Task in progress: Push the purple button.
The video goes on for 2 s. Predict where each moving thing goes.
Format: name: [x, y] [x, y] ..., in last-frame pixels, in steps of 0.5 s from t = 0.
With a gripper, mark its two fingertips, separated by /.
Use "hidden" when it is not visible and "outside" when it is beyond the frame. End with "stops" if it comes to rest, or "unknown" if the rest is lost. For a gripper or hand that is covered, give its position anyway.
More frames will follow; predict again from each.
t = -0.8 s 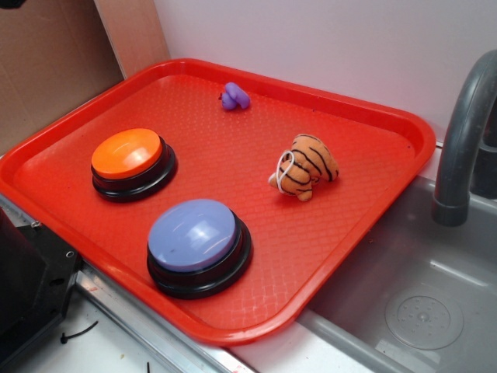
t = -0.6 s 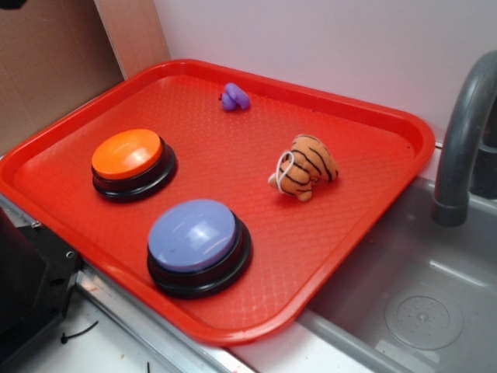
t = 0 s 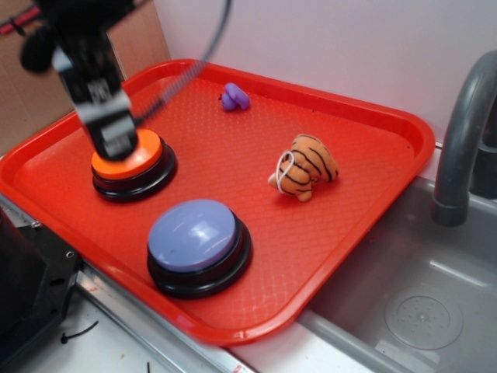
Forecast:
robot's right gripper: [102, 111]/[124, 150] [161, 194]/[172, 246] [179, 209]/[187, 260] [170, 166]/[180, 215] [163, 131]/[172, 178]

